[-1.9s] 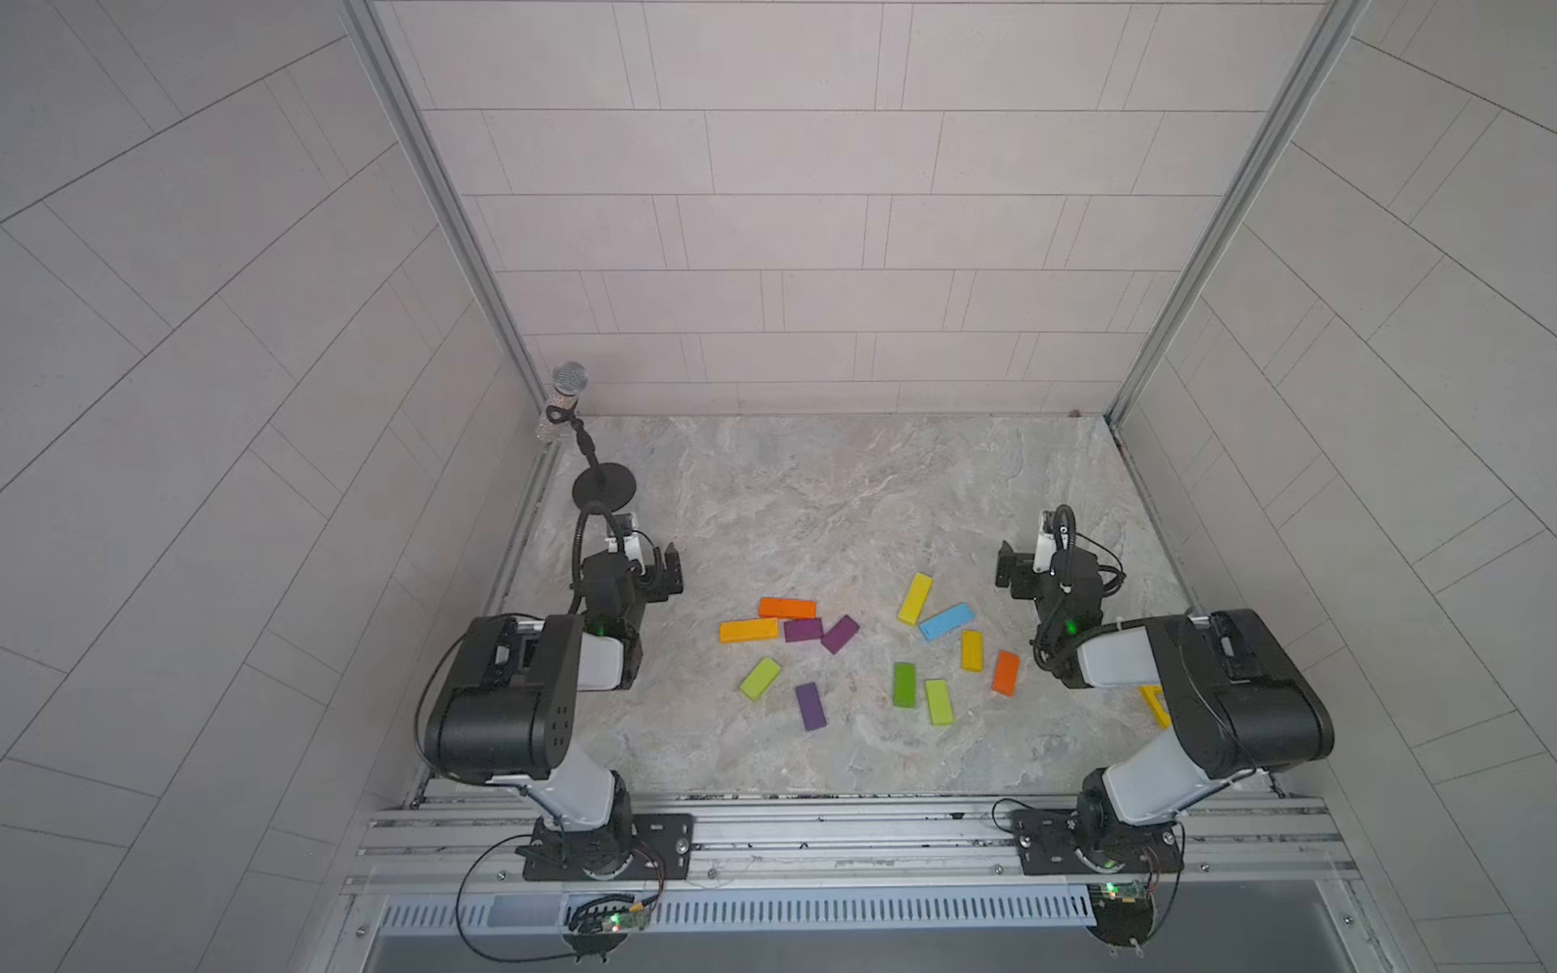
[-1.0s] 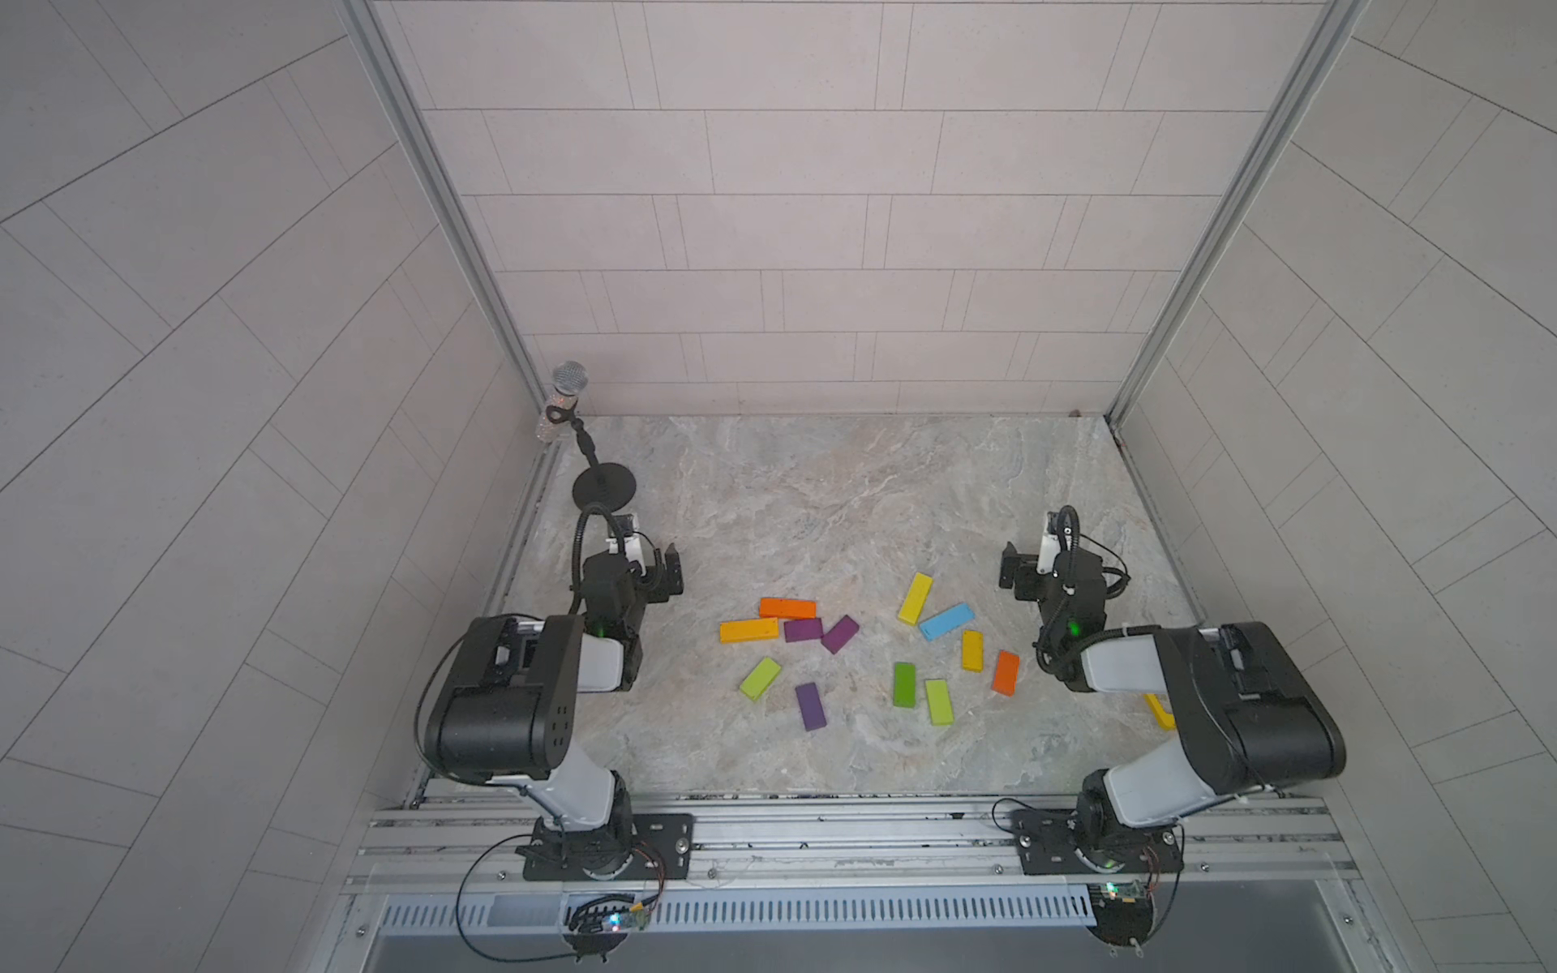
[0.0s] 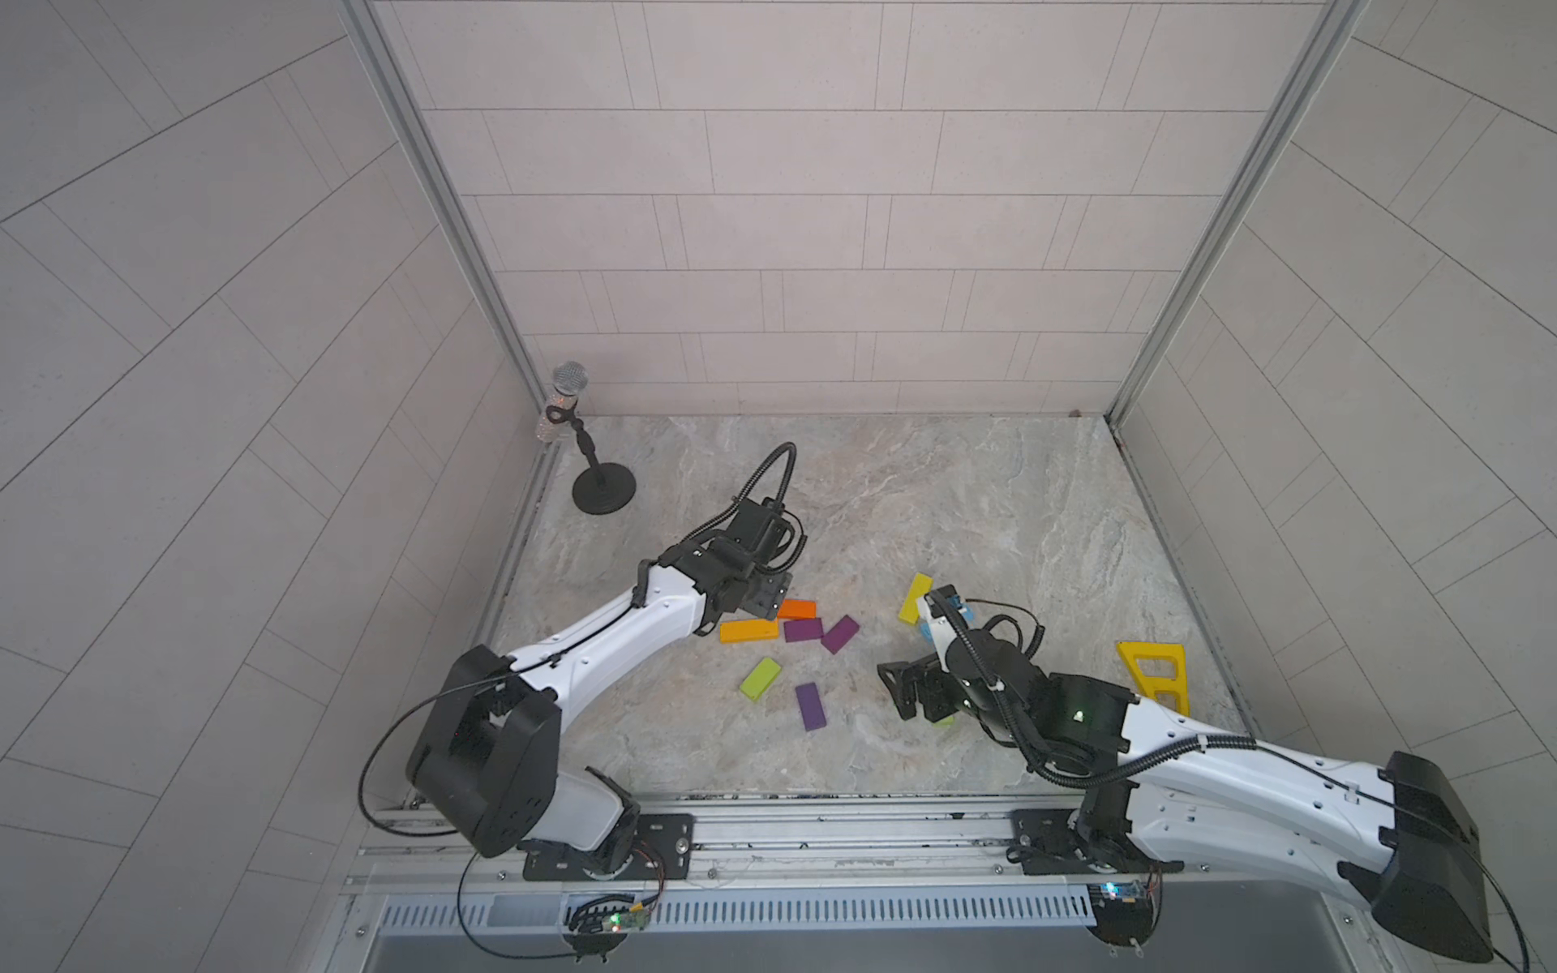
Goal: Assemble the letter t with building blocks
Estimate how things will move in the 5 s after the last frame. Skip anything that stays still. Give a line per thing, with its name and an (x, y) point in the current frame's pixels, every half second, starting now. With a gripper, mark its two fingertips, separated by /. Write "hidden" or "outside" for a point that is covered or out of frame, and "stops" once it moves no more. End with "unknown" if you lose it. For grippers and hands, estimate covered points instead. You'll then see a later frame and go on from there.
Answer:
long amber block: (749, 630) (749, 630) (749, 630) (749, 630) (751, 628) (754, 621) (754, 613) hidden hidden (759, 535) (759, 537)
left gripper: (757, 596)/(776, 615) (742, 628)/(747, 659) (747, 623)/(751, 653) (750, 620)/(755, 647) (751, 618)/(757, 640) (748, 611)/(756, 633) (745, 593)/(757, 612) (756, 550)/(778, 555) (754, 539)/(776, 542) stops
right gripper: (878, 667)/(920, 654) (895, 684)/(937, 674) (900, 685)/(941, 675) (901, 686)/(942, 676) (884, 674)/(924, 664) (848, 648)/(888, 633) (837, 612)/(875, 597) (856, 579)/(892, 564) stops

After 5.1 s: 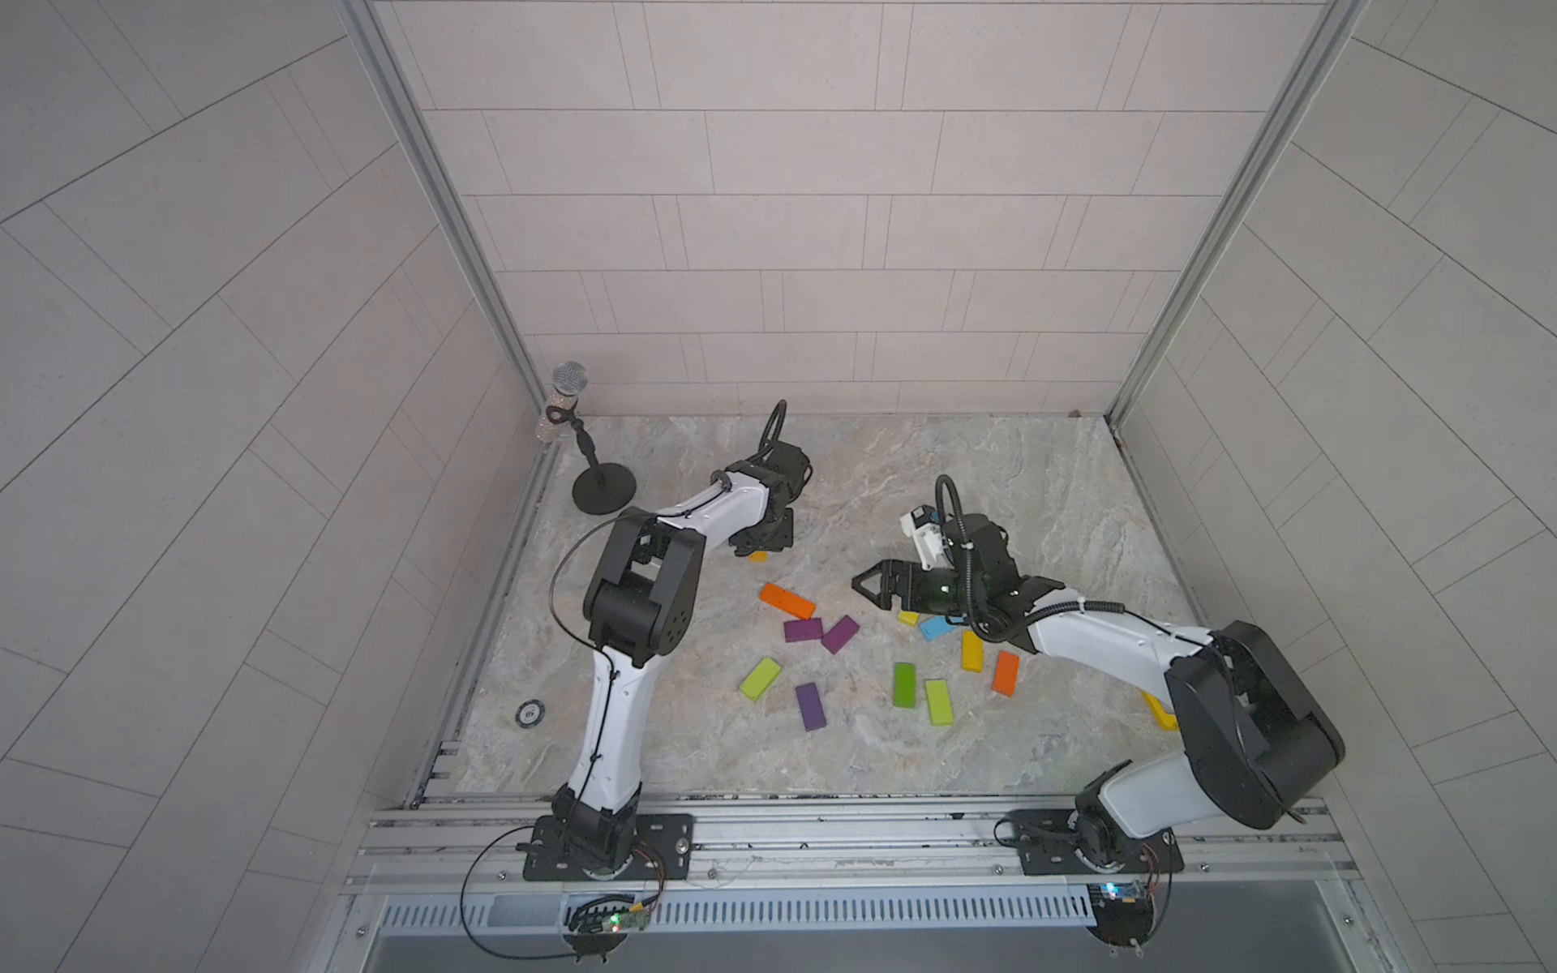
left gripper: (749, 533)/(771, 535) (748, 534)/(773, 537) (744, 538)/(777, 541) (739, 537)/(777, 541) (745, 567)/(779, 577) (756, 615)/(783, 633) (762, 652)/(784, 676) (754, 663)/(778, 685) (754, 668)/(773, 685) (751, 654)/(767, 672) (731, 569)/(735, 589)
right gripper: (852, 581)/(885, 564) (852, 582)/(886, 565) (853, 585)/(887, 568) (857, 590)/(891, 573) (864, 614)/(900, 599) (872, 644)/(911, 632) (878, 667)/(920, 658) (878, 670)/(920, 661) (879, 669)/(921, 659) (882, 654)/(923, 641) (870, 597)/(907, 582)

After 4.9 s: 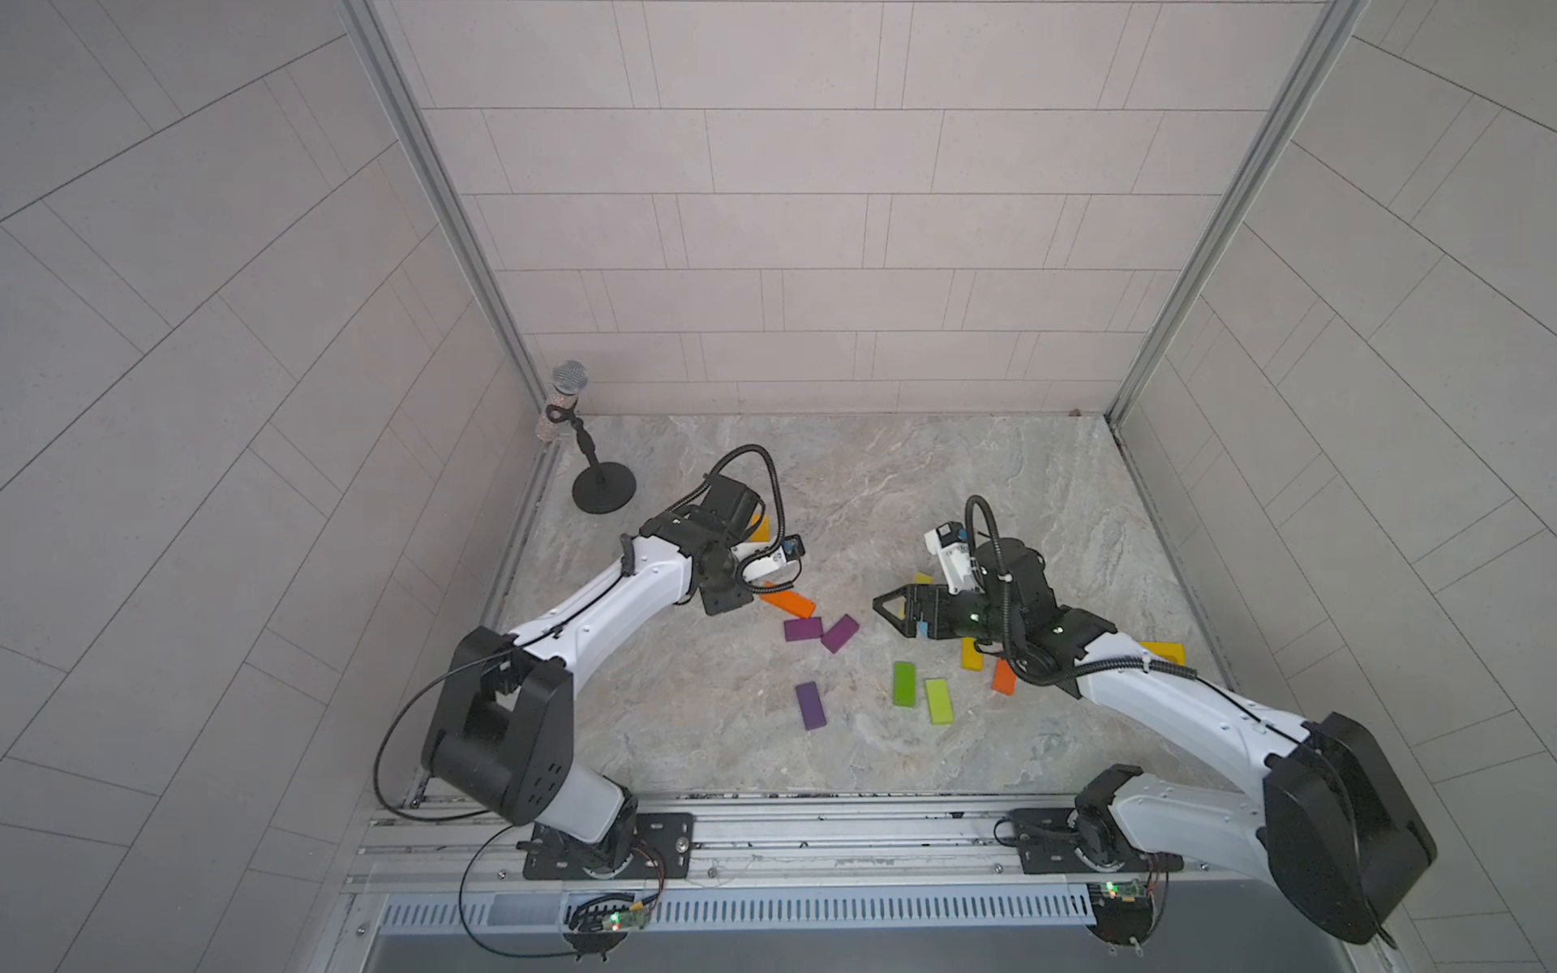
left gripper: (732, 574)/(737, 594) (723, 538)/(723, 557) (726, 527)/(726, 546) (727, 523)/(727, 542) (727, 528)/(727, 547) (730, 528)/(730, 547) (732, 528)/(732, 547) (735, 528)/(735, 547) (732, 521)/(732, 547) (737, 521)/(744, 550) (780, 584)/(797, 607)
right gripper: (873, 601)/(910, 586) (849, 569)/(885, 555) (841, 568)/(878, 553) (839, 564)/(876, 550) (839, 564)/(876, 550) (839, 564)/(876, 550) (839, 564)/(876, 550) (839, 562)/(876, 547) (842, 566)/(878, 552) (853, 578)/(892, 564) (893, 638)/(936, 628)

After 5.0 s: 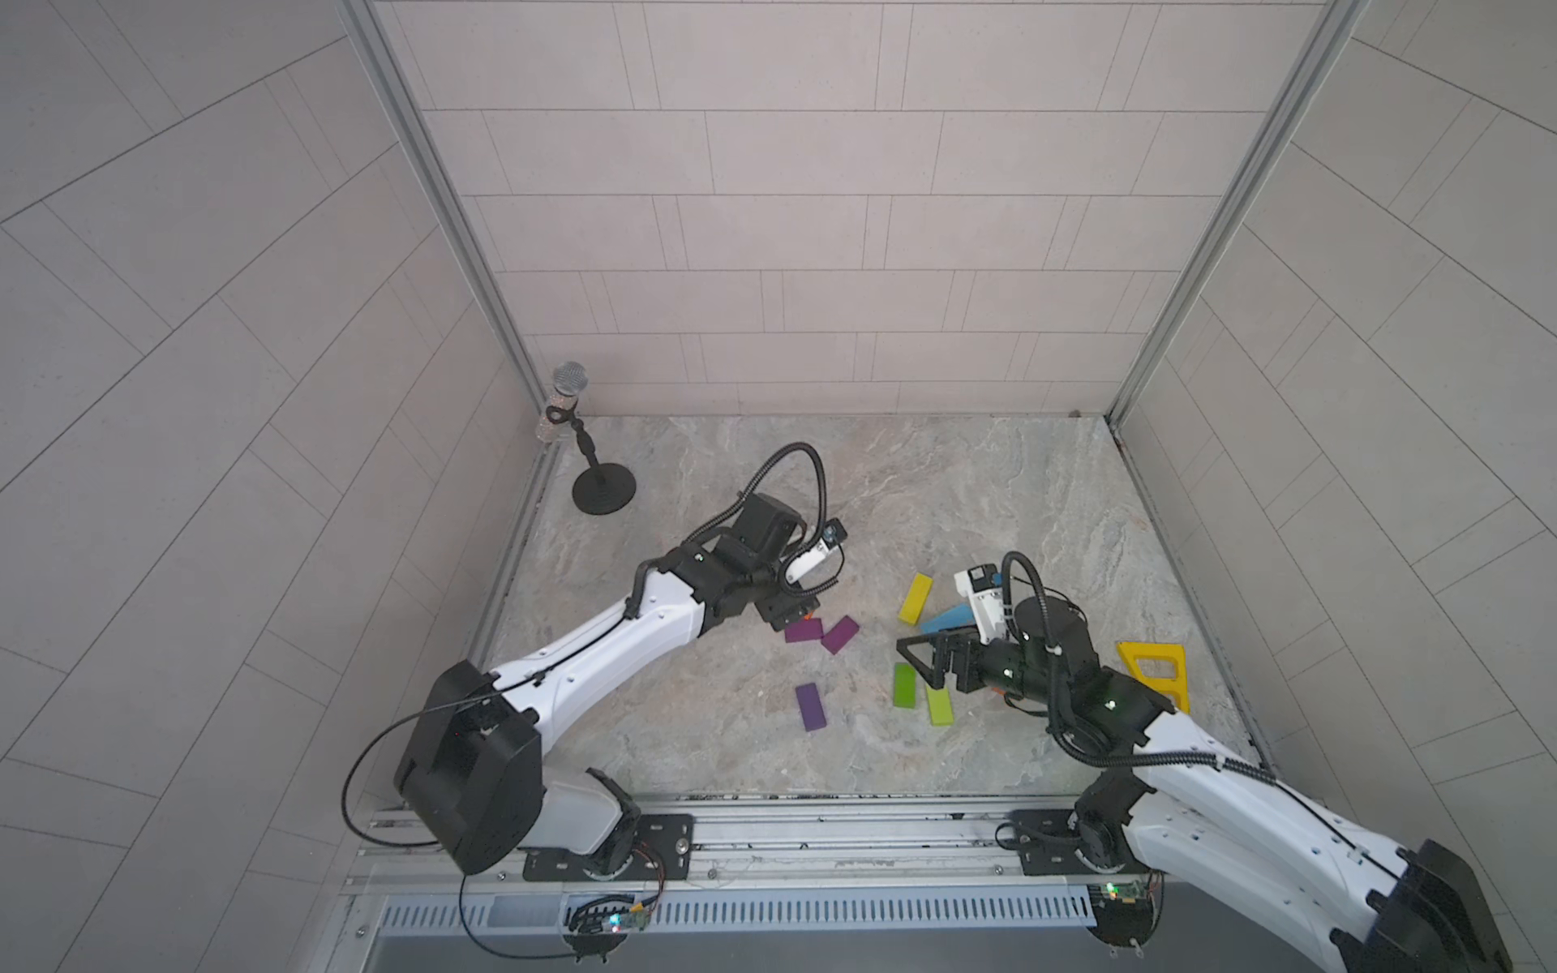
left gripper: (783, 589)/(800, 611) (804, 617)/(825, 641) (827, 623)/(849, 647) (830, 628)/(852, 649) (839, 628)/(854, 642) (847, 625)/(861, 640) (845, 585)/(853, 603) (822, 546)/(826, 565) (807, 538)/(809, 558) (795, 530)/(797, 550) (790, 530)/(793, 550)
right gripper: (895, 642)/(939, 632) (914, 656)/(957, 647) (927, 662)/(968, 654) (929, 664)/(971, 657) (929, 664)/(971, 657) (932, 667)/(973, 659) (923, 644)/(964, 635) (907, 618)/(948, 608) (890, 606)/(929, 594) stops

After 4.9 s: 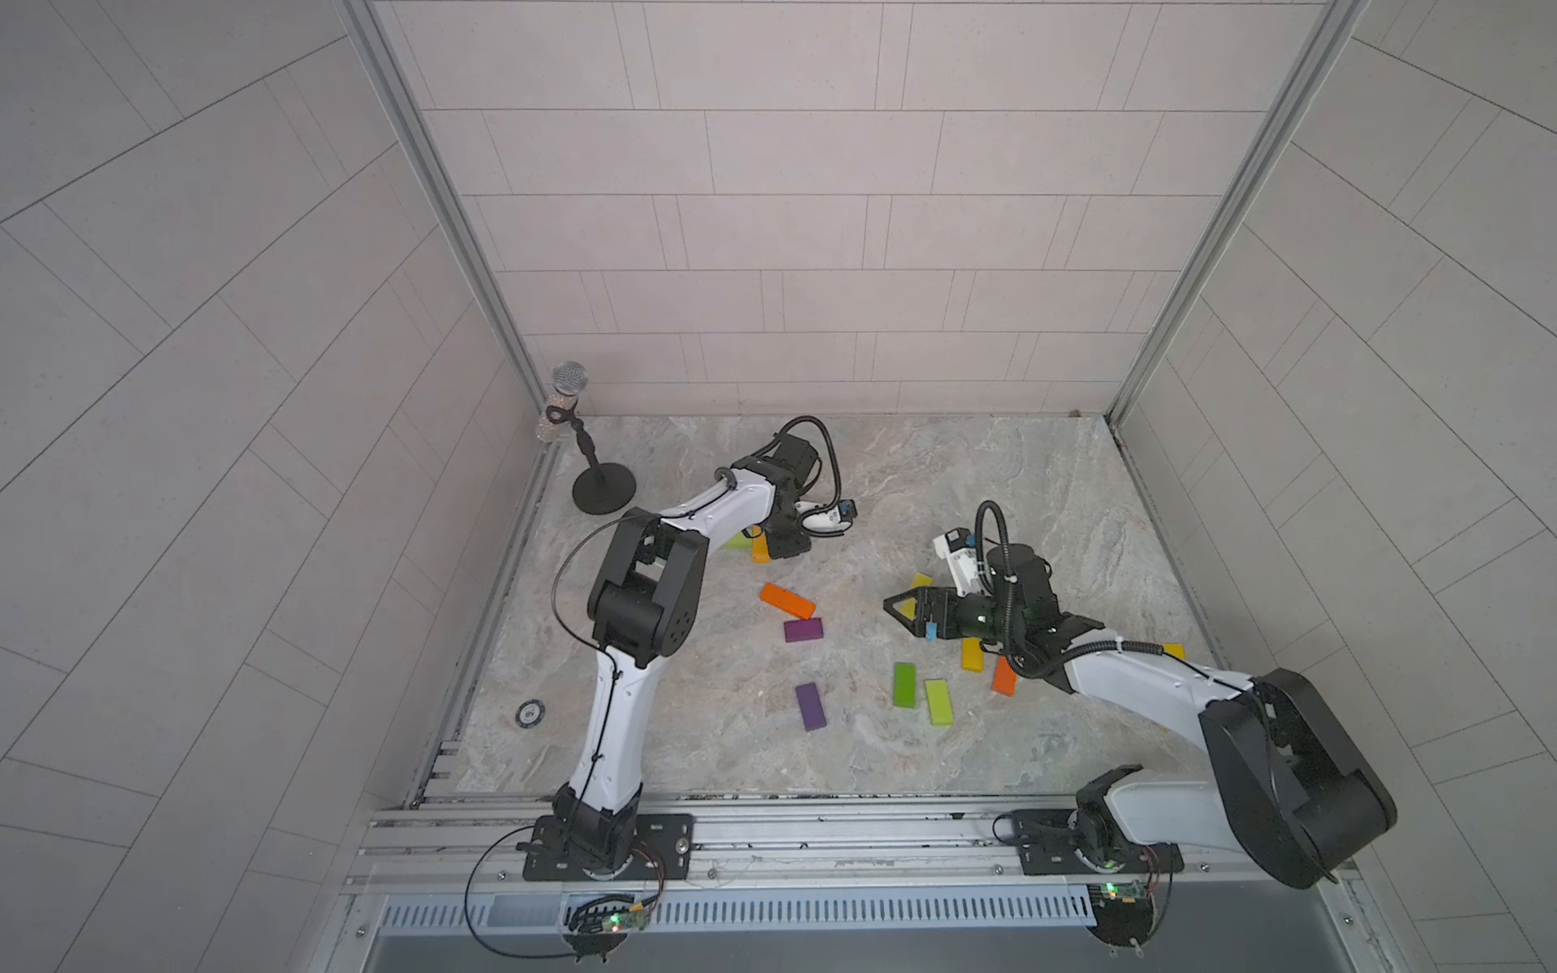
left gripper: (791, 530)/(793, 550) (788, 530)/(791, 550) (788, 530)/(790, 550) (786, 530)/(788, 550) (785, 530)/(788, 550) (785, 530)/(787, 550) (784, 530)/(786, 550) (783, 530)/(785, 552) (782, 529)/(784, 555) (773, 545)/(781, 572) (753, 589)/(774, 608)

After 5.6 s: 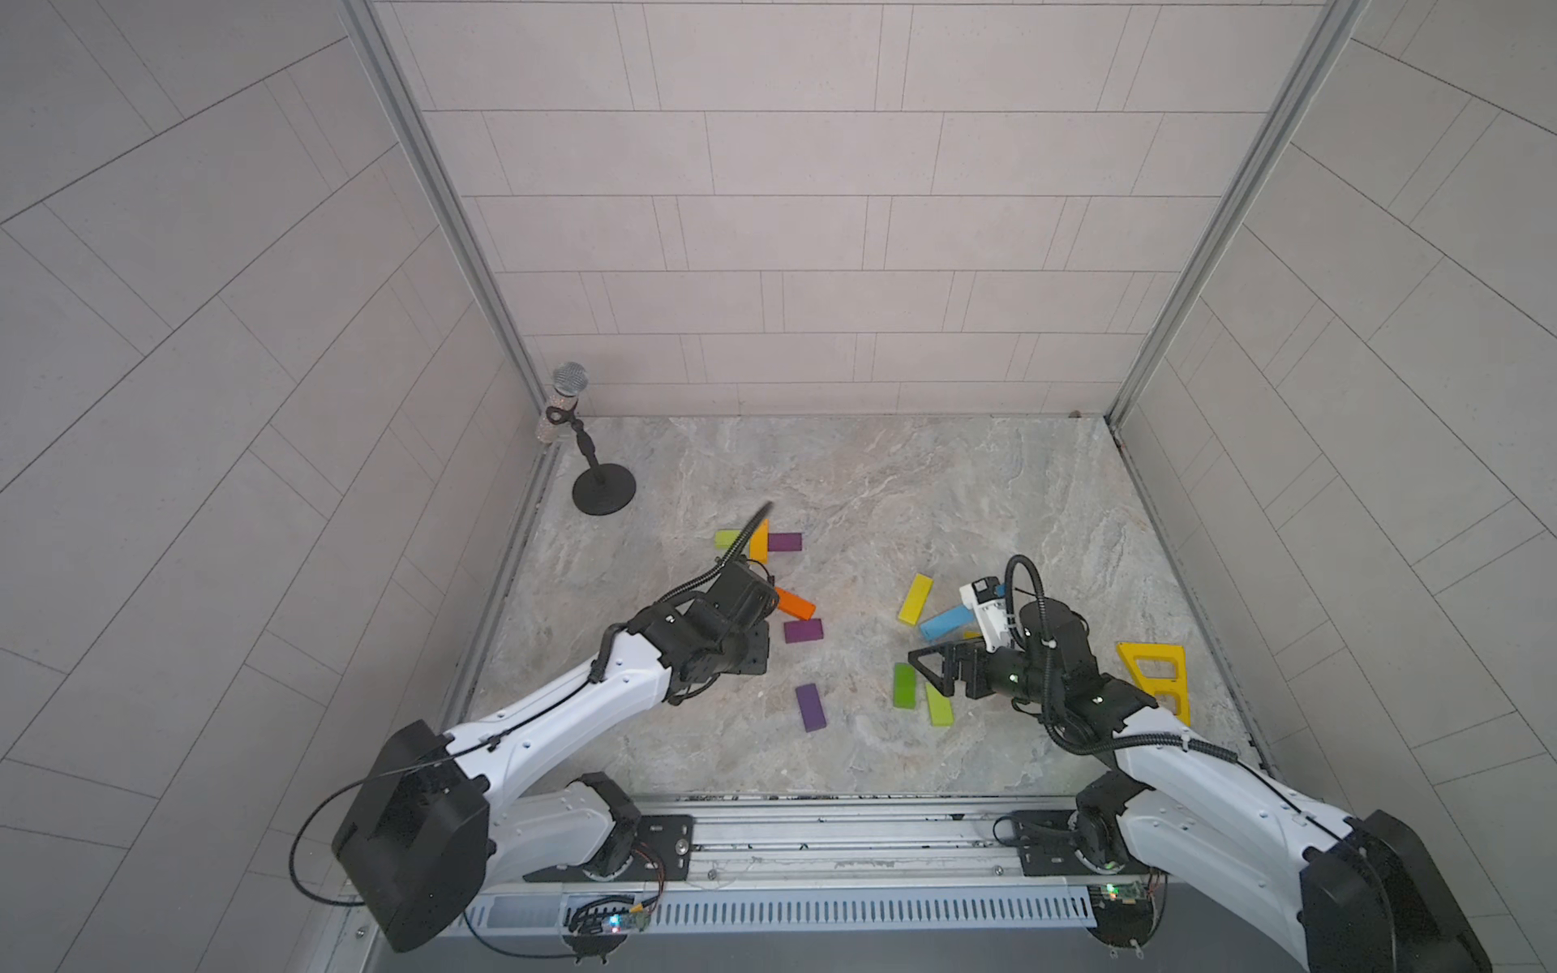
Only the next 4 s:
left gripper: (730, 642)/(766, 652) (763, 665)/(792, 682) (796, 689)/(817, 712) (811, 693)/(829, 718) (817, 689)/(834, 713) (810, 691)/(828, 715) (802, 693)/(822, 717) stops

